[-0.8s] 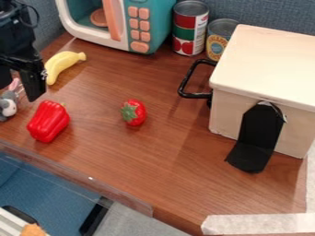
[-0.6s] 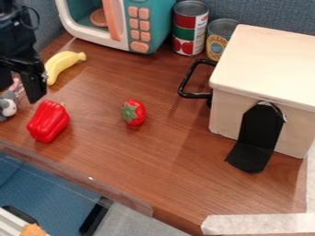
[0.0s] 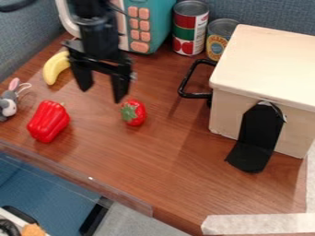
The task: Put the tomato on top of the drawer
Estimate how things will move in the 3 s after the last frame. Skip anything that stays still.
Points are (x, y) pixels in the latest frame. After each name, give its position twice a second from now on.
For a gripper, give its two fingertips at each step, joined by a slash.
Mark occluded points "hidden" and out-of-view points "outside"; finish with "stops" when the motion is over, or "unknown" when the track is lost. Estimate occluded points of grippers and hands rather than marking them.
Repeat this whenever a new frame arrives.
red toy tomato: (133, 112) (137, 108) (155, 89) (172, 70) (190, 50) (214, 49) (239, 47)
black robot gripper: (86, 90)/(118, 102) (110, 99)/(143, 111) (130, 84)/(162, 96) (150, 68)/(181, 81) (171, 53)/(200, 66) (194, 50)/(222, 65) (218, 47)/(244, 64)

